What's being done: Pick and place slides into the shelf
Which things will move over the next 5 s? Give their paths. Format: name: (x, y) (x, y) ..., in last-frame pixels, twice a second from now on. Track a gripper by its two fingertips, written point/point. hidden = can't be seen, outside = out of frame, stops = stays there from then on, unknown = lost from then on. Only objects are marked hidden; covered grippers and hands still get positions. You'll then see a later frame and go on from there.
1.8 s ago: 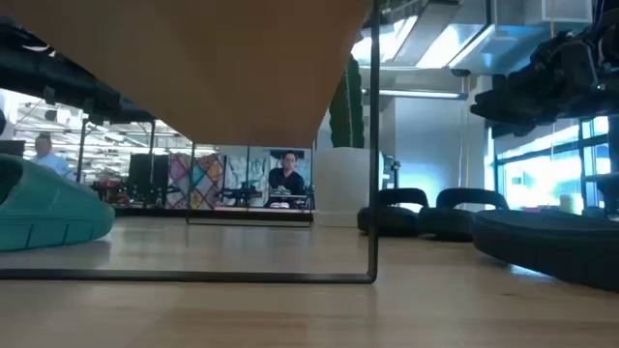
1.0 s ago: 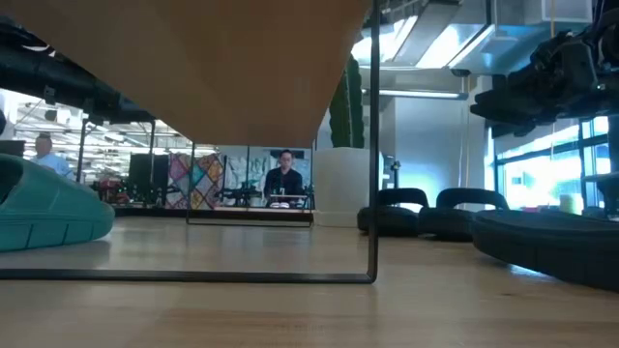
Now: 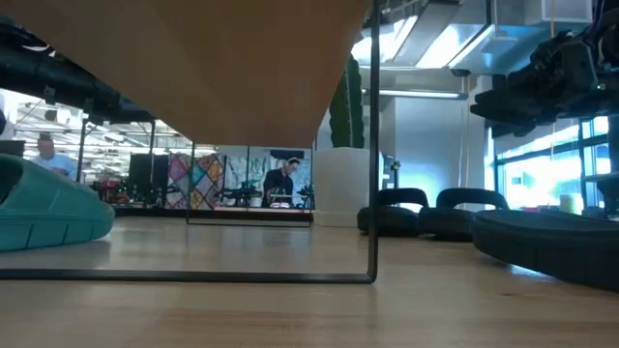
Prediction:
robot's right gripper: (475, 100)/(470, 109) (475, 100)/(470, 109) (475, 100)/(470, 109) (475, 102)/(469, 107) (475, 99)/(470, 110) (474, 97)/(470, 113) (461, 108)/(464, 117) (426, 85)/(430, 91) (452, 144)/(453, 144) (471, 191)/(473, 183) (478, 217)/(481, 204)

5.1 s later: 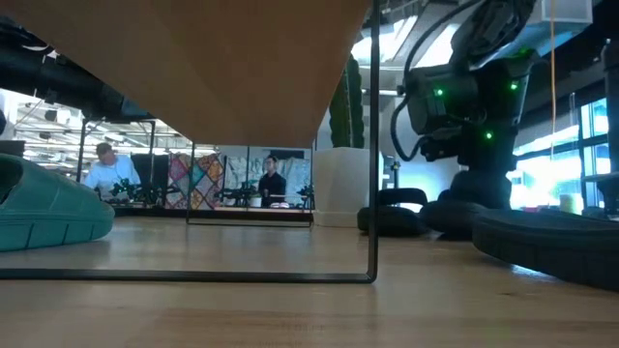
black slide sandal: (464, 216) (474, 212) (479, 146) (431, 63) (371, 30) (350, 43) (344, 48) (319, 71) (303, 92) (303, 98) (302, 105)
robot's right gripper: (479, 218)/(481, 207) (484, 210)/(484, 209) (480, 163)/(480, 163) (424, 77)/(424, 77) (327, 23)/(326, 22) (306, 47)/(306, 46) (303, 15)/(302, 14) (268, 43)/(268, 42) (248, 83)/(248, 81) (246, 72)/(245, 71) (249, 82)/(248, 80)

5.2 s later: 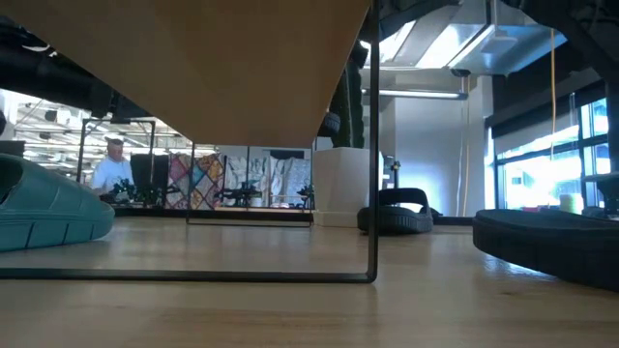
robot's right gripper: (245, 90)/(244, 88) (241, 92)/(237, 86) (240, 92)/(236, 85) (243, 100)/(233, 84) (252, 102)/(242, 87) (290, 71)/(279, 73) (305, 72)/(293, 88) (295, 84)/(289, 94) (290, 106)/(287, 113) (288, 112)/(286, 116) (307, 101)/(302, 106)

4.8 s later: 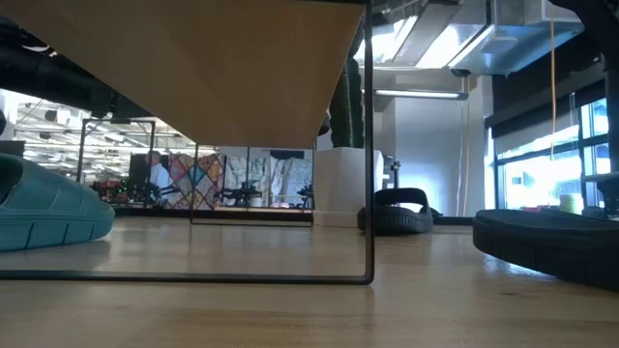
black slide sandal: (395, 213) (395, 213) (395, 213) (395, 213) (395, 213) (395, 213) (398, 212) (400, 189) (400, 133) (400, 77) (388, 47)
robot's left gripper: (164, 118)/(169, 118) (155, 127)/(160, 129) stops
robot's right gripper: (294, 103)/(291, 108) (322, 87)/(316, 96) (359, 104)/(359, 108) (382, 152)/(385, 154) (408, 193)/(412, 187) (403, 193)/(408, 187) (409, 202)/(414, 195) (413, 201)/(414, 200) (419, 187)/(419, 187) (417, 95)/(416, 95) (355, 8)/(353, 7)

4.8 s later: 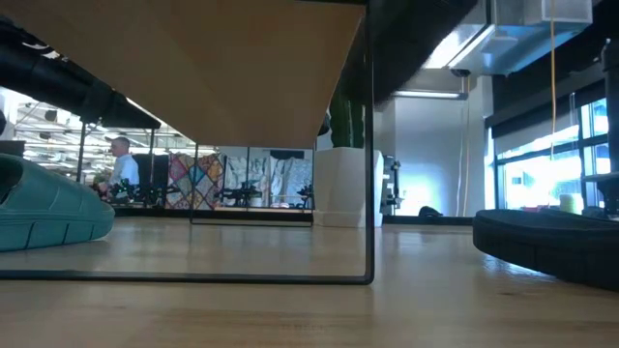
black slide sandal: (400, 43) (370, 53) (340, 62) (315, 72) (310, 80) (306, 78) stops
robot's right gripper: (388, 33)/(387, 34) outside (267, 12)/(266, 11) (250, 39)/(249, 38) (245, 46)/(240, 39) (245, 46)/(239, 38) (248, 50)/(241, 42) (250, 53)/(238, 38) (250, 55)/(238, 42) (252, 75)/(241, 64) (259, 73)/(248, 62)

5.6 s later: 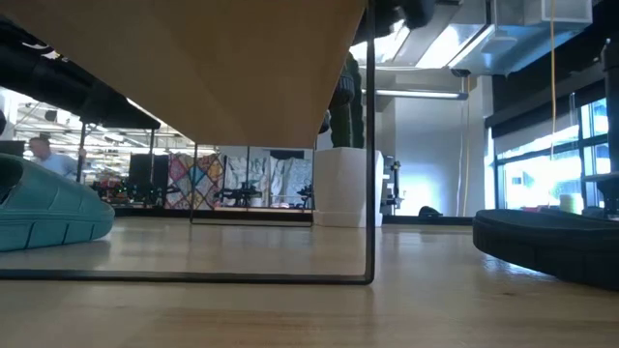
robot's left gripper: (153, 129)/(158, 132) (153, 129)/(158, 132) (153, 129)/(158, 132) (153, 129)/(158, 132) (153, 129)/(158, 132) (153, 129)/(158, 132) (153, 111)/(161, 109) (144, 122)/(154, 115) (123, 131)/(136, 127) (116, 135)/(128, 129) (122, 131)/(134, 126)
robot's right gripper: (327, 48)/(309, 52) outside/(353, 18) (383, 47)/(355, 68) (358, 75)/(337, 90) (352, 79)/(332, 92) (349, 76)/(341, 89) (356, 76)/(346, 90) (356, 76)/(347, 90) (358, 77)/(346, 90) (357, 77)/(345, 89) (364, 80)/(351, 92)

